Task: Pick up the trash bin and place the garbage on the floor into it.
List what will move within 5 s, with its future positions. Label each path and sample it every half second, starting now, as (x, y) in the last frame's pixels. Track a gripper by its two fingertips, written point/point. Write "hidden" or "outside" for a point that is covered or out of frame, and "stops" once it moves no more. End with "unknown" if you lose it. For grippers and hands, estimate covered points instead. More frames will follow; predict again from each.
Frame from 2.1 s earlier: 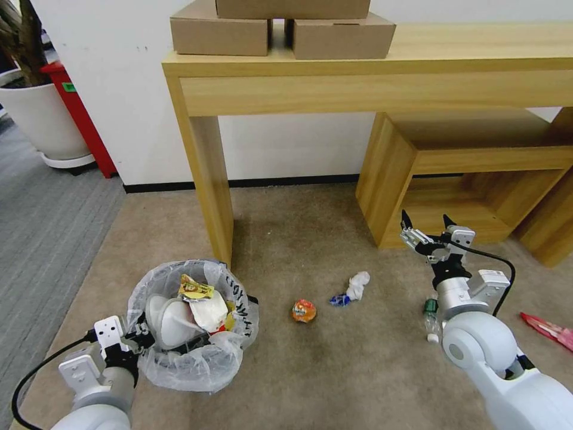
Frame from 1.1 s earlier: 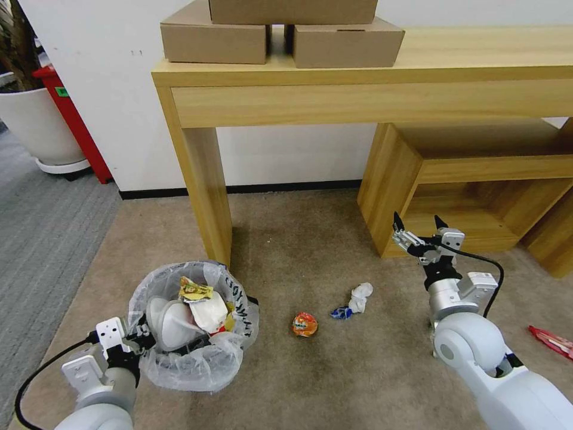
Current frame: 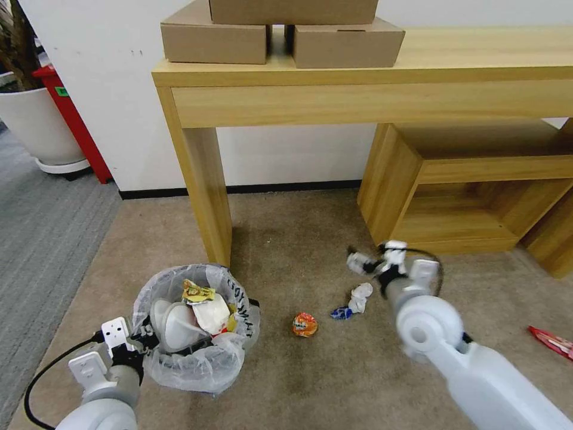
trash bin with plastic liner: (197, 328) (198, 324) (199, 322) (199, 325) (200, 326) (202, 326) (203, 326) (204, 324) (204, 323) (205, 321) (208, 318)
orange snack wrapper: (304, 324) (304, 324) (304, 324) (304, 324) (304, 324) (304, 324) (305, 314) (310, 291) (315, 269) (300, 256) (254, 258)
robot's left gripper: (148, 319)/(148, 319) (151, 319)/(151, 319) (146, 319)/(147, 319) (153, 317)/(153, 317) (152, 320)/(153, 320) (156, 320)/(156, 319) (158, 320)/(158, 320) (161, 319)/(161, 318) (158, 316)/(159, 316) (158, 316)/(159, 316) (162, 312)/(163, 311)
robot's right gripper: (432, 218)/(392, 215) (422, 224)/(384, 219) (365, 285)/(332, 282) (350, 333)/(318, 332) (332, 335)/(302, 336) (324, 328)/(295, 328) (318, 329)/(299, 329) (310, 328)/(304, 328) (335, 296)/(332, 296) (309, 230)/(305, 231) (264, 250)/(260, 253)

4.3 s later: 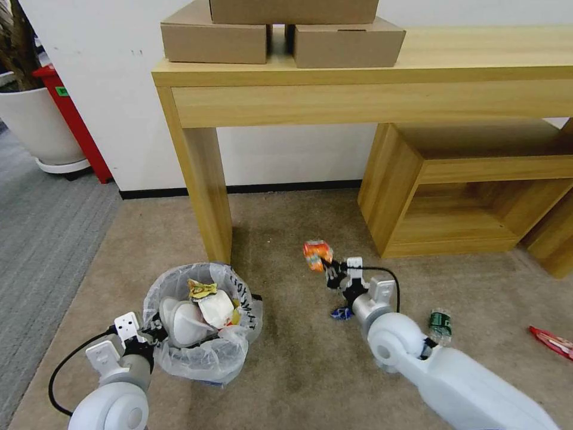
orange snack wrapper: (318, 255) (273, 257) (232, 270) (210, 290) (205, 295) (212, 300) stops
white and blue plastic wrapper: (355, 302) hidden hidden (355, 302) (355, 302) (355, 302) (355, 302) (355, 302) (355, 302) (348, 301) (317, 297)
plastic bottle with green label: (440, 333) (440, 333) (440, 333) (440, 333) (440, 333) (440, 333) (440, 333) hidden (440, 333) (433, 330) (399, 313)
robot's right gripper: (329, 263)/(325, 263) (284, 222)/(280, 224) (246, 282)/(242, 285) (227, 287)/(223, 291) (224, 291)/(215, 298) (231, 276)/(202, 298) (250, 241)/(212, 256) (333, 194)/(298, 194) (420, 213)/(383, 207) (438, 221)/(399, 214) (441, 225)/(401, 217)

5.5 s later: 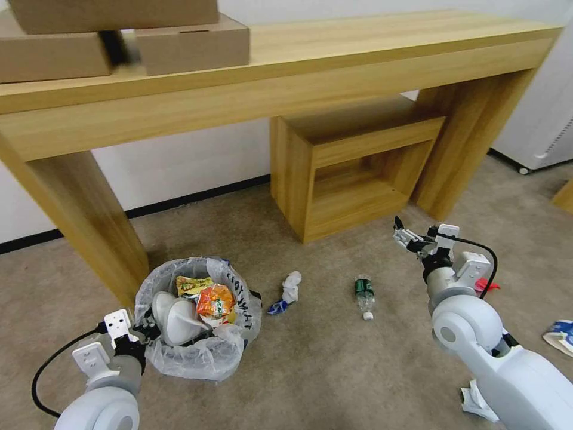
trash bin with plastic liner: (199, 318) (194, 318) (190, 318) (187, 318) (190, 320) (191, 320) (190, 320) (191, 320) stops
orange snack wrapper: (216, 302) (211, 301) (207, 301) (203, 302) (206, 304) stops
white and blue plastic wrapper: (286, 294) (287, 294) (288, 301) (288, 309) (287, 316) (289, 322) (289, 322) (289, 322) (289, 322) (289, 322) (292, 316)
plastic bottle with green label: (365, 297) (365, 297) (367, 304) (370, 313) (371, 320) (373, 325) stops
robot's left gripper: (150, 311)/(151, 311) (145, 312)/(146, 312) (139, 314)/(139, 314) (139, 315)/(140, 315) (142, 316)/(142, 315) stops
robot's right gripper: (436, 225)/(397, 217) (430, 226)/(392, 220) (419, 227)/(381, 222) (416, 227)/(379, 223) (413, 227)/(375, 224) (405, 227)/(368, 223) (364, 285)/(331, 276) (347, 308)/(315, 302) (311, 322)/(281, 319) (311, 324)/(282, 322) (305, 321)/(289, 321)

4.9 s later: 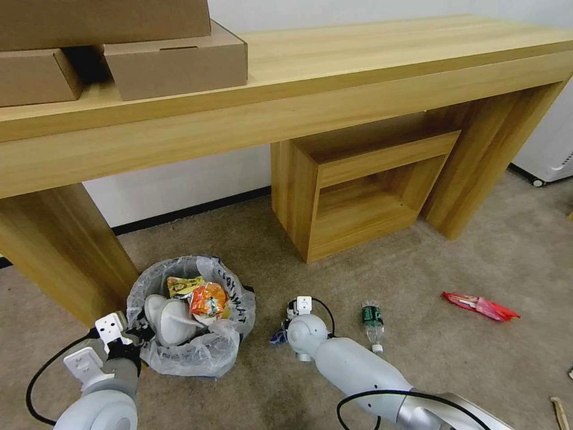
white and blue plastic wrapper: (290, 322) (301, 295) (311, 269) (280, 222) (231, 249) (210, 279) (201, 289) (194, 296) (187, 302) (191, 302) (194, 304)
robot's right gripper: (306, 321)/(288, 321) (300, 322)/(297, 322) (319, 274)/(318, 274) (287, 215)/(286, 215) (234, 255)/(234, 255) (217, 279)/(217, 279) (212, 292)/(212, 292) (192, 297)/(192, 297) (196, 297)/(189, 304) (216, 284)/(191, 306) (220, 243)/(182, 266)

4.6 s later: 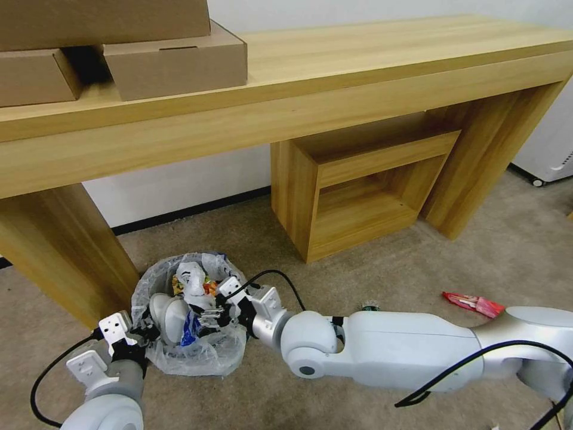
orange snack wrapper: (212, 297) (214, 300) (218, 304) (221, 306) (221, 306) (221, 306) (217, 307) stops
white and blue plastic wrapper: (192, 302) (194, 305) (198, 308) stops
plastic bottle with green label: (373, 325) hidden hidden (368, 324) (343, 317) (318, 310) (308, 309) (298, 308) (296, 312) (296, 318) (296, 319)
robot's right gripper: (223, 279)/(193, 304) (226, 227)/(187, 247) (332, 180)/(296, 181) (401, 202)/(364, 199) (430, 212)/(392, 206) (429, 215)/(390, 209) (427, 217)/(389, 211) (420, 220)/(382, 216) (418, 222)/(379, 218) (395, 245)/(360, 239) (351, 296)/(320, 296)

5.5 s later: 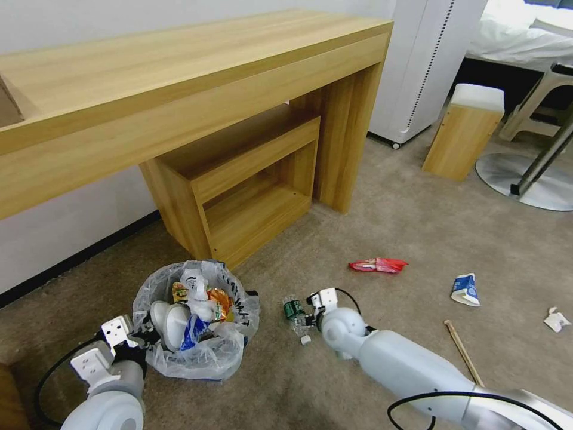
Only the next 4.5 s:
plastic bottle with green label: (296, 319) (296, 319) (295, 319) (294, 280) (292, 242) (279, 218) (226, 254) (186, 285) (176, 301) (185, 299)
robot's right gripper: (324, 312)/(295, 319) (309, 317)/(282, 326) (310, 319)/(289, 326) (306, 321)/(299, 324) (319, 278)/(316, 278) (288, 215)/(285, 216) (213, 270)/(210, 273) (198, 295)/(195, 298) (188, 313)/(186, 315) (201, 300)/(186, 313)

